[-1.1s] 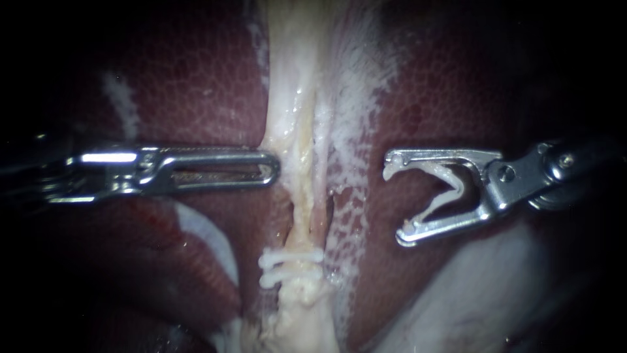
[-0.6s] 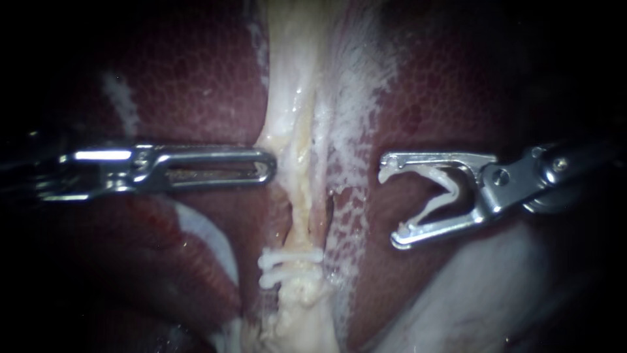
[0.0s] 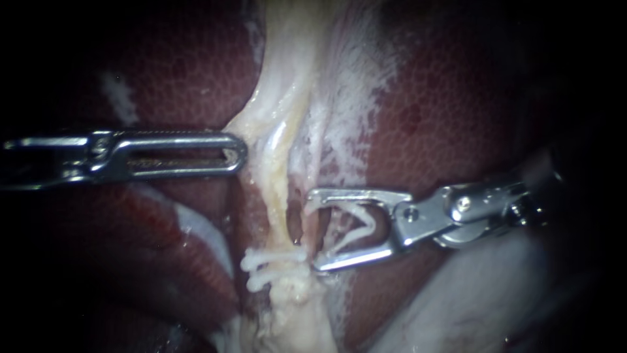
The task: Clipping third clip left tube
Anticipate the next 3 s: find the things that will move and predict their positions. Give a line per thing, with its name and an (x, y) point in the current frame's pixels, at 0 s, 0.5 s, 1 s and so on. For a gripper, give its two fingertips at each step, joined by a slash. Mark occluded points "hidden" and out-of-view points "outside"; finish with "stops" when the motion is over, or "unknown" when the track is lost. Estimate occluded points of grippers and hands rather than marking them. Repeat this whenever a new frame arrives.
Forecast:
white surgical clip: (345, 226) (315, 242) (279, 252) (258, 238) (271, 210) stops
right gripper: (310, 196)/(315, 267) (280, 212)/(281, 285) (240, 224)/(255, 297) (221, 211)/(237, 283) (232, 188)/(245, 249) (228, 204)/(230, 223) (228, 203)/(230, 223)

